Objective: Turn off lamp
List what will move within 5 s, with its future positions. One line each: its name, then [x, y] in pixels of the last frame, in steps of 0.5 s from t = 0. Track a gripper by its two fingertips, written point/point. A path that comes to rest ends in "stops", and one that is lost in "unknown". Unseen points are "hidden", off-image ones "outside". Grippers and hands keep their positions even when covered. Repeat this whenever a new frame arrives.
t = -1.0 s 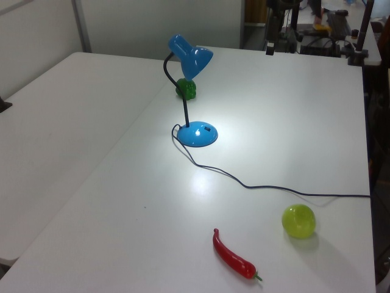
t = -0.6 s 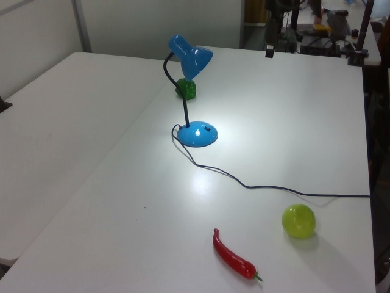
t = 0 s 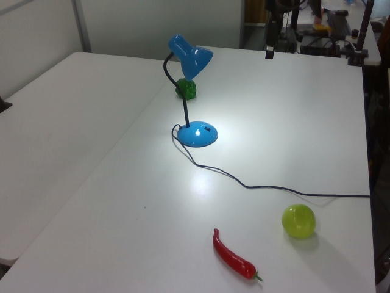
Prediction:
gripper: [273, 49]/[269, 58] [271, 56]/[270, 59] [270, 62]/[270, 62] [267, 81]/[267, 81] [258, 96]/[258, 97] [243, 111]/[243, 111] [226, 115]/[226, 115] [217, 121]/[217, 121] [213, 124]/[213, 124] [211, 125]/[211, 125] [208, 126]/[208, 126]

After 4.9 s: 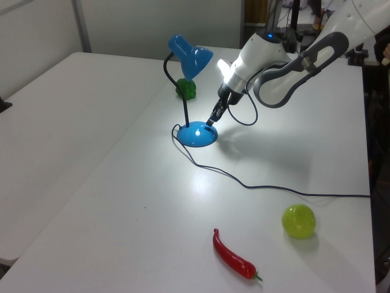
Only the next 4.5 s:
gripper: [209, 125]/[209, 125] [208, 127]/[208, 127] [209, 129]/[209, 129] [210, 130]/[210, 130] [229, 130]/[229, 131] [264, 102]/[262, 110] [289, 62]/[283, 72] [285, 53]/[276, 63] [272, 48]/[268, 58] [272, 48]/[268, 58]

